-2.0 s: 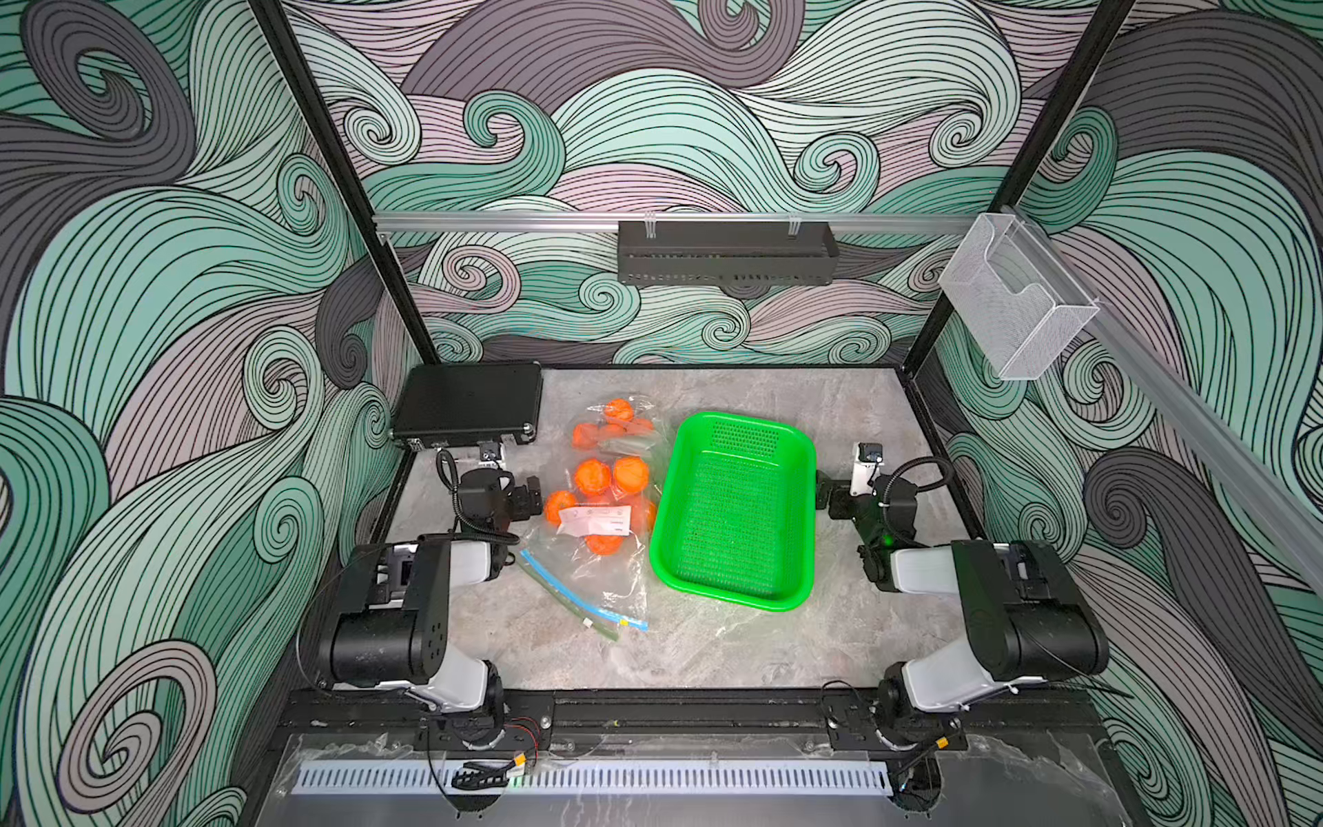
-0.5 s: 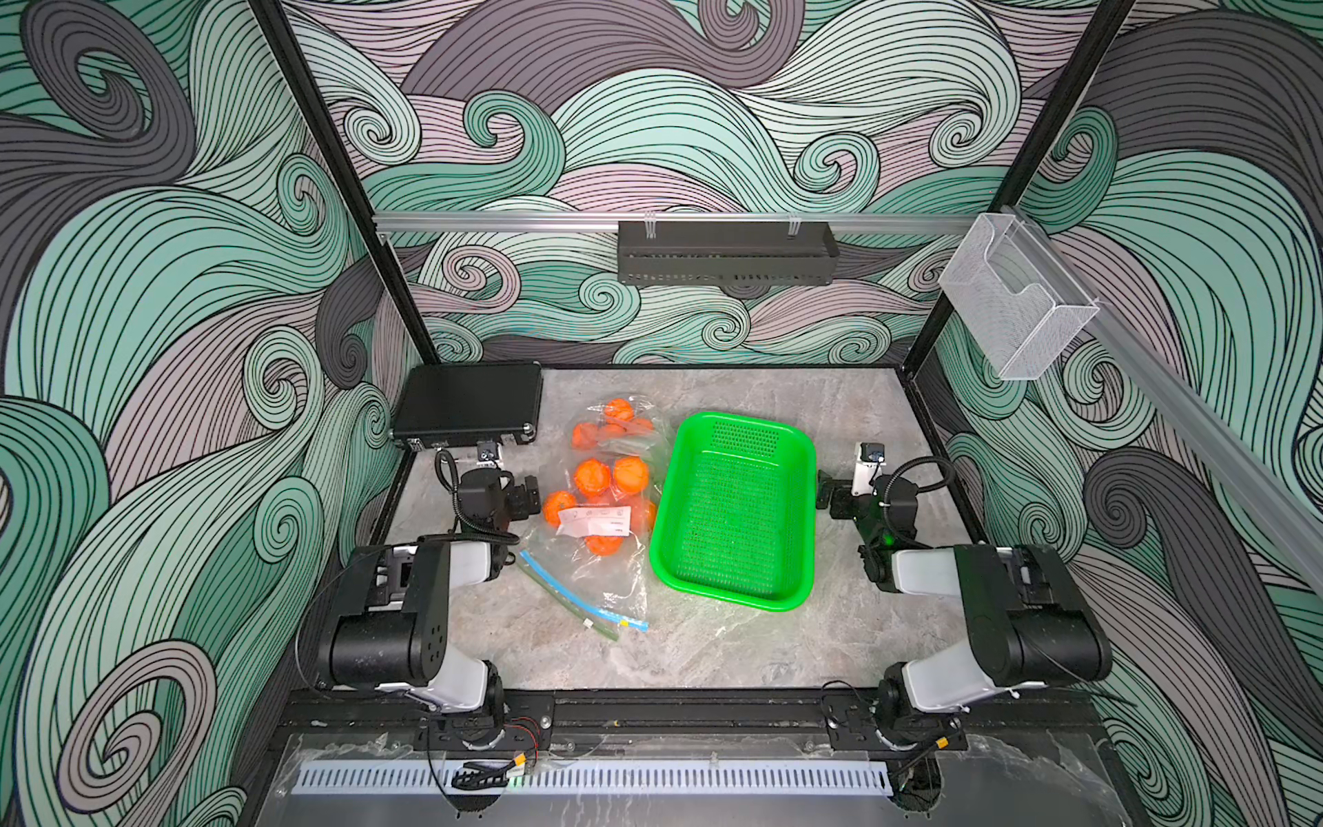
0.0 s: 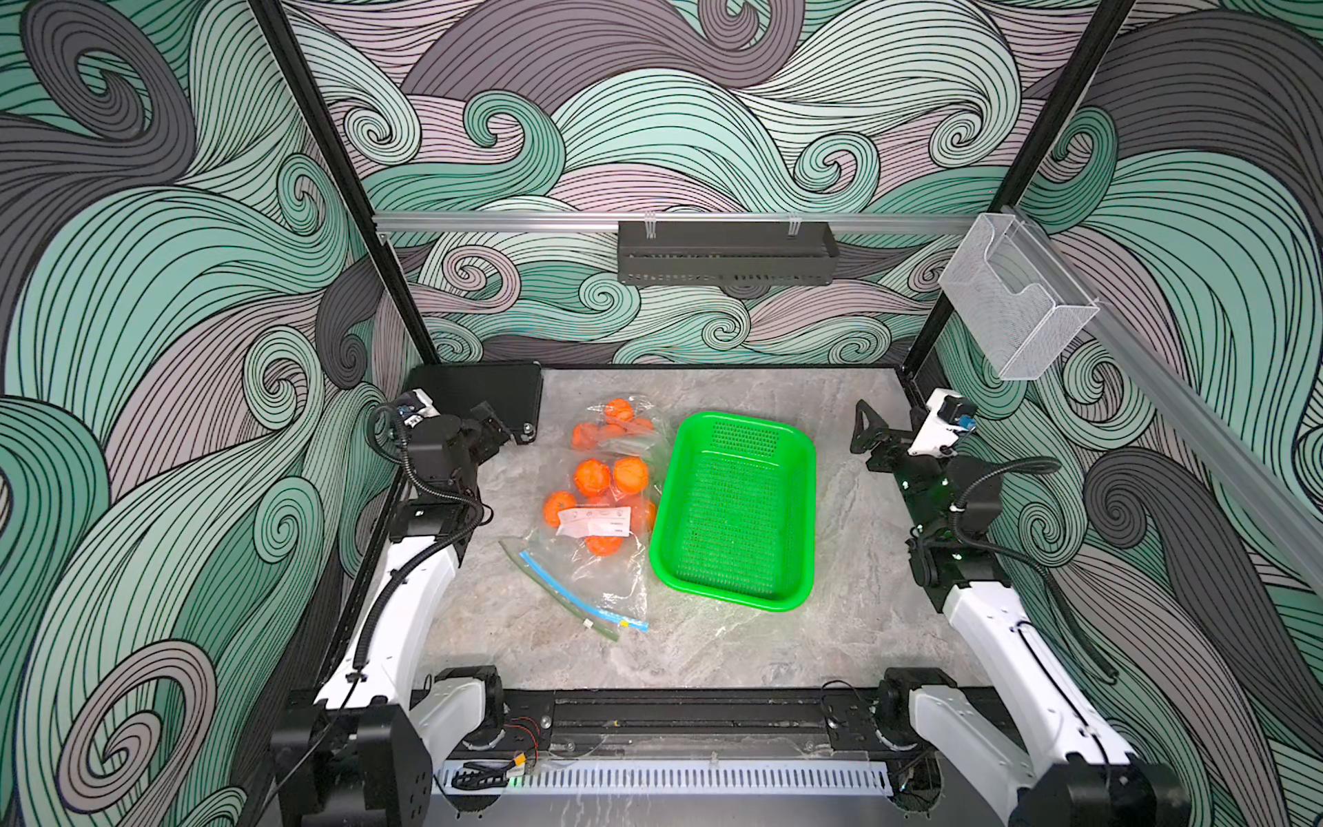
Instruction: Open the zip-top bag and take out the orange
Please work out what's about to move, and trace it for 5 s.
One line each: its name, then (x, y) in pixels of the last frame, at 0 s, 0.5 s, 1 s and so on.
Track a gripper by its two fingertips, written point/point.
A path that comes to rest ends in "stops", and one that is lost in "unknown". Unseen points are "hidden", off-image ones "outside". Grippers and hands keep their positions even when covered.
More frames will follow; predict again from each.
clear zip-top bag with blue zipper: (591, 538) (591, 538) (591, 538) (591, 538) (591, 538) (591, 538) (591, 538) (591, 538) (591, 538) (590, 526) (593, 505)
robot's left gripper: (444, 439)/(487, 408) (479, 484)/(525, 466) (487, 528)/(532, 510) (486, 529)/(530, 510) (485, 529)/(529, 510) (485, 529)/(529, 510) (484, 522)/(529, 504) (485, 524)/(529, 507) (484, 525)/(529, 507) (485, 525)/(530, 508) (518, 461)/(557, 457)
robot's right gripper: (856, 399)/(902, 403) (693, 574)/(705, 516) (665, 685)/(641, 643) (645, 657)/(625, 628) (637, 633)/(628, 621) (628, 597)/(628, 597) (642, 629)/(632, 600) (656, 639)/(634, 605) (642, 622)/(626, 599) (631, 589)/(630, 588) (635, 532)/(635, 532)

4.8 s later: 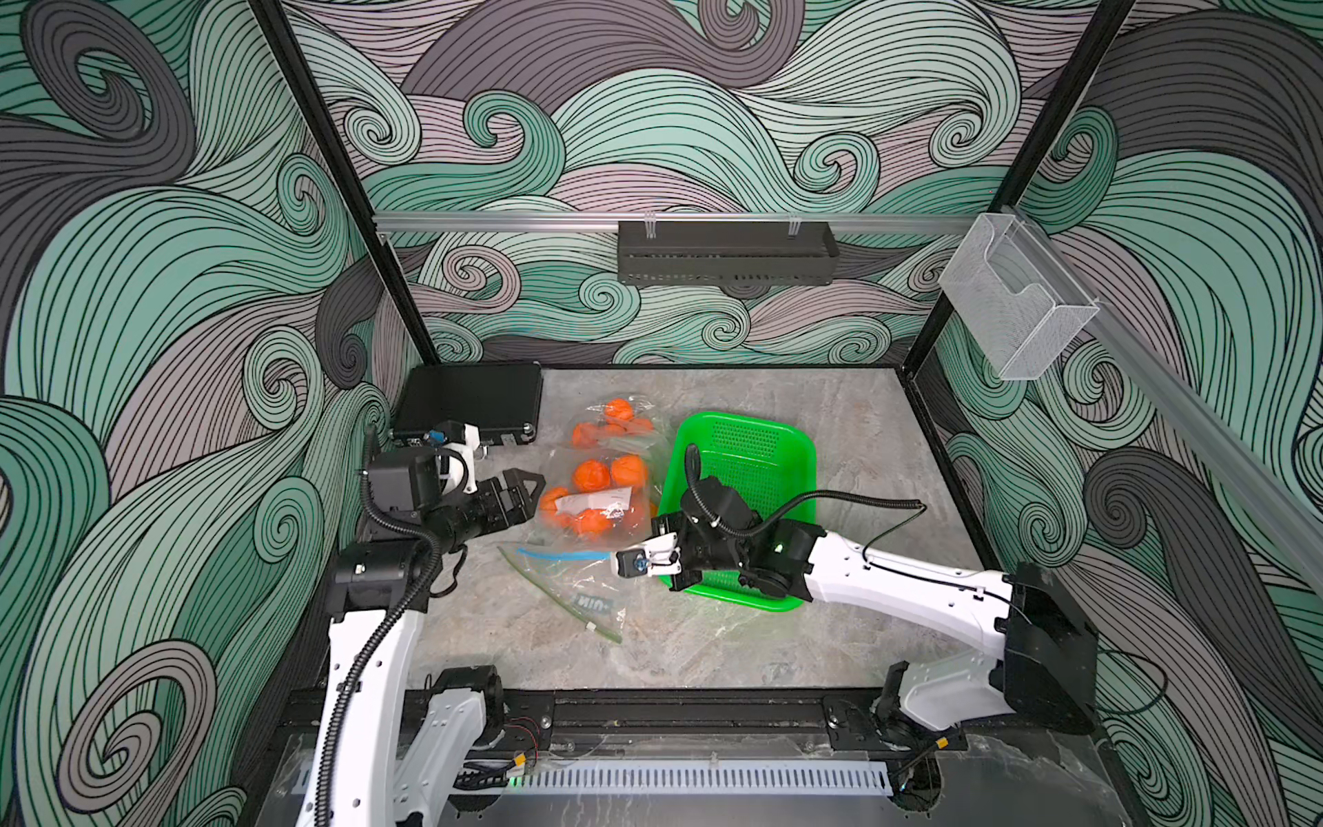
robot's left gripper: (501, 492)/(542, 479) (563, 454)/(597, 484) (609, 482)/(623, 518) (621, 501)/(621, 501) (620, 505)/(621, 506) (621, 508)/(621, 509) (618, 489)/(629, 523) (638, 481)/(644, 501) (644, 493)/(645, 498) (636, 490)/(637, 493) (603, 496)/(604, 498)
robot's right gripper: (630, 551)/(630, 551) (655, 498)/(655, 497) (653, 501)/(653, 501) (659, 514)/(657, 479) (655, 515)/(653, 478) (658, 497)/(657, 492) (657, 492)/(657, 492) (657, 497)/(657, 497) (656, 497)/(656, 497) (664, 483)/(664, 482) (688, 448)/(688, 448)

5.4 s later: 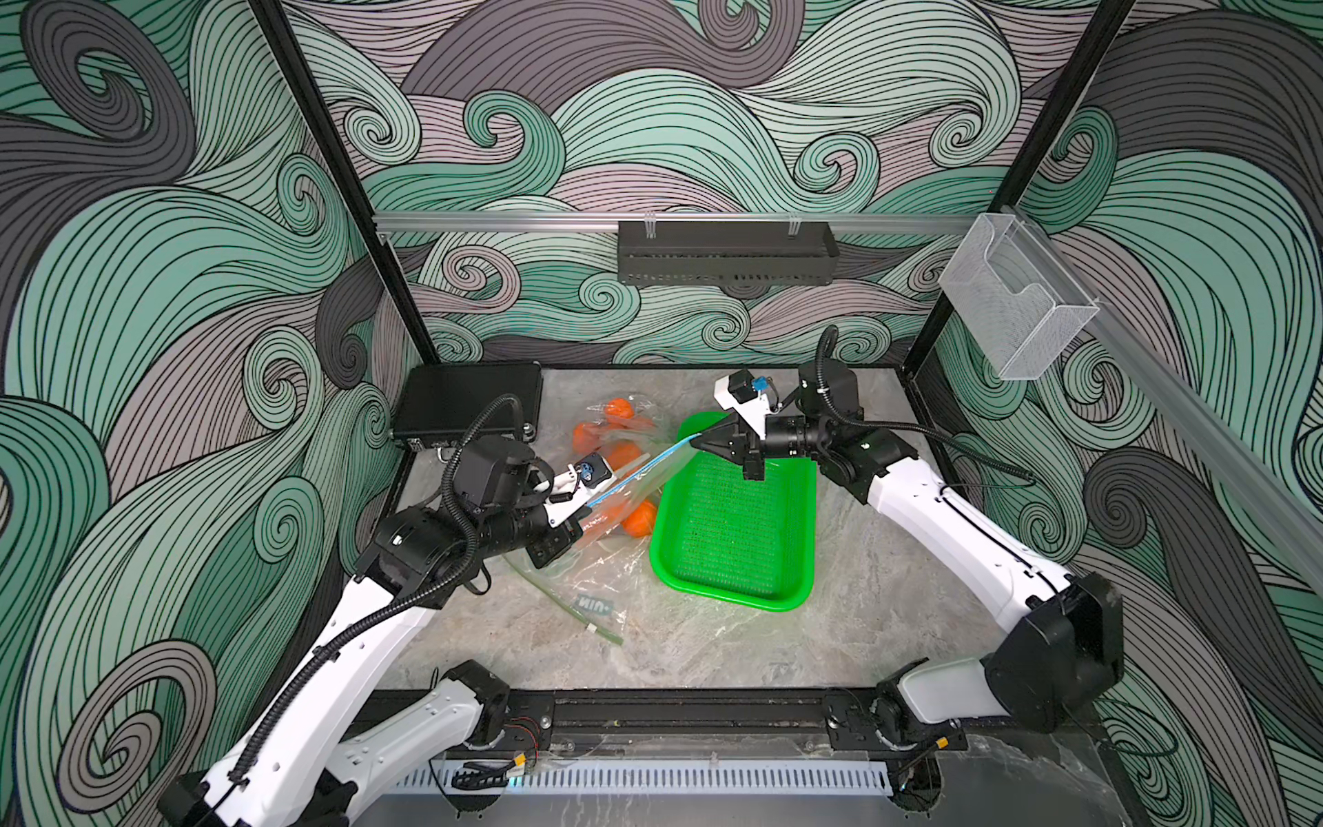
robot's left gripper: (583, 506)/(584, 508) (568, 523)/(570, 525) (565, 530)/(567, 532) (555, 524)/(572, 549) (591, 483)/(609, 511) (604, 485)/(615, 501) (614, 492)/(614, 493) (609, 482)/(610, 482) (579, 468)/(580, 468) (578, 476)/(579, 477) (579, 480)/(580, 481)
robot's right gripper: (693, 439)/(693, 439) (694, 436)/(694, 436) (694, 436)/(694, 436) (693, 437)/(693, 437) (684, 453)/(684, 453) (684, 456)/(684, 456) (685, 455)/(689, 437) (724, 435)/(743, 412) (743, 467)/(778, 464) (799, 518)/(835, 520) (806, 508)/(814, 508)

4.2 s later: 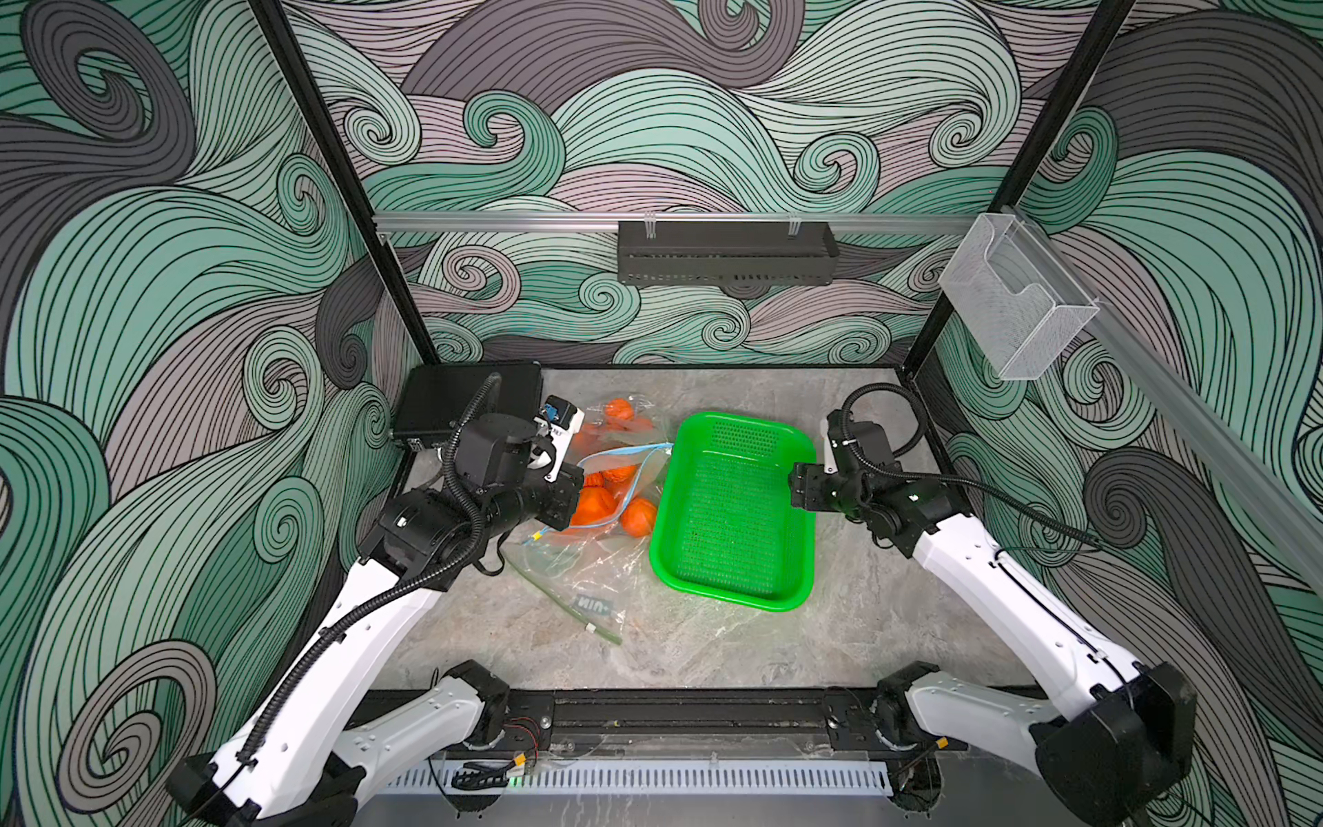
clear zip-top bag with blue zipper: (593, 494) (596, 496) (598, 498) (601, 498) (609, 507) (611, 519) (608, 528) (608, 536) stops
green plastic basket: (734, 509) (738, 493) (742, 478) (743, 465) stops
orange: (591, 507) (592, 508) (593, 510) (595, 512) (602, 519) (603, 528) (595, 534) (592, 549) (591, 552) stops
robot's left gripper: (578, 471)/(579, 472) (579, 477)/(579, 477) (580, 480)/(580, 481) (582, 483)/(583, 484) (601, 499)/(602, 499) (624, 503)/(625, 503) (620, 505)/(626, 507) (544, 461)/(588, 462) (551, 492)/(590, 491) (577, 490)/(580, 489) (575, 496)/(576, 496)
robot's right gripper: (790, 480)/(830, 482) (804, 522)/(824, 523) (807, 489)/(814, 489) (801, 462)/(807, 463) (782, 423)/(802, 422) (658, 521)/(664, 515) (631, 520)/(638, 515) (650, 548)/(657, 541) (645, 551)/(651, 544) (641, 556)/(646, 549) (636, 562)/(642, 552)

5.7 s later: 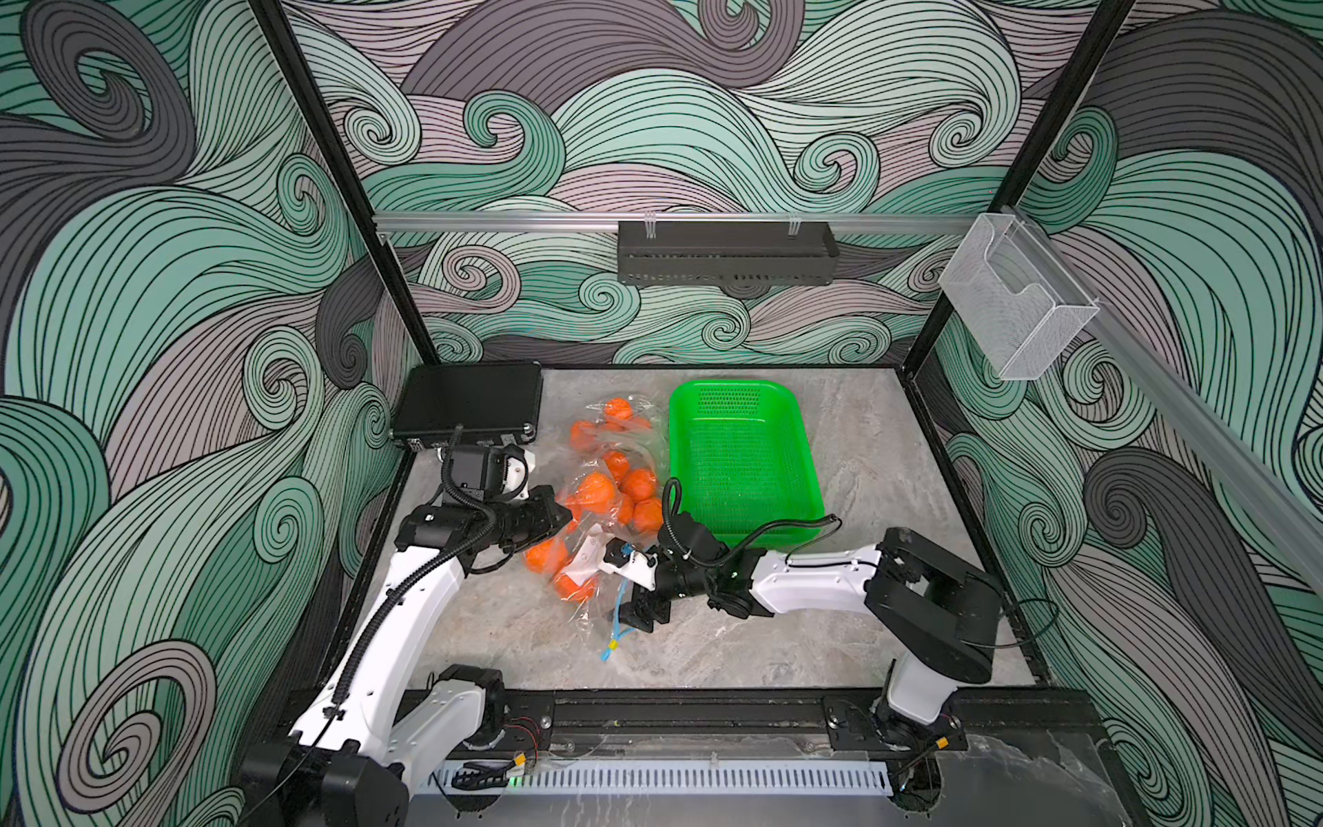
orange: (577, 583) (593, 585) (602, 586) (610, 589) (620, 591) (670, 581) (683, 513) (696, 446) (699, 429) stops
robot's left gripper: (570, 516)/(570, 516) (576, 514)/(576, 513) (550, 548)/(550, 547) (556, 549)/(557, 549) (550, 549)/(551, 548) stops
robot's right gripper: (605, 616)/(612, 574) (613, 618)/(622, 576) (612, 613)/(625, 567) (595, 606)/(610, 560) (613, 608)/(624, 573) (658, 599)/(672, 566) (711, 473)/(736, 458) (688, 428)/(713, 427) (685, 431)/(710, 431) (683, 423)/(713, 422) (693, 422)/(726, 420)

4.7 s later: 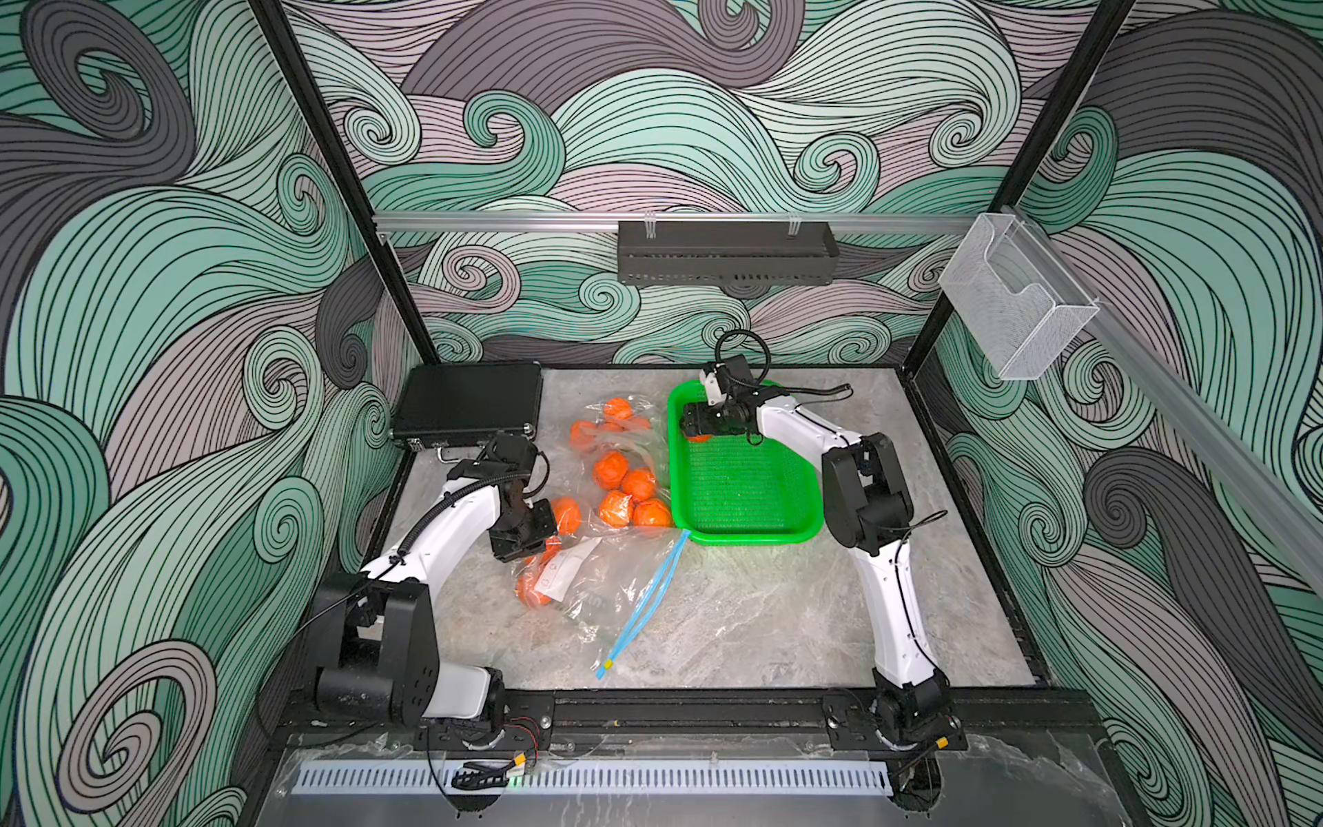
robot's left gripper: (541, 549)/(541, 549) (541, 549)/(541, 549) (541, 549)/(542, 549) (541, 549)/(542, 549) (541, 549)/(542, 549) (541, 552)/(566, 541) (546, 511)/(579, 497) (551, 512)/(570, 505) (575, 511)/(576, 511) (596, 534)/(597, 534) (588, 516)/(589, 516)
robot's right gripper: (683, 423)/(715, 422) (716, 416)/(746, 412) (699, 571)/(704, 564) (639, 607)/(642, 600) (618, 598)/(623, 585) (632, 601)/(637, 588) (634, 606)/(639, 591) (633, 609)/(638, 593) (631, 610)/(637, 592) (612, 605)/(620, 578) (607, 606)/(612, 579)

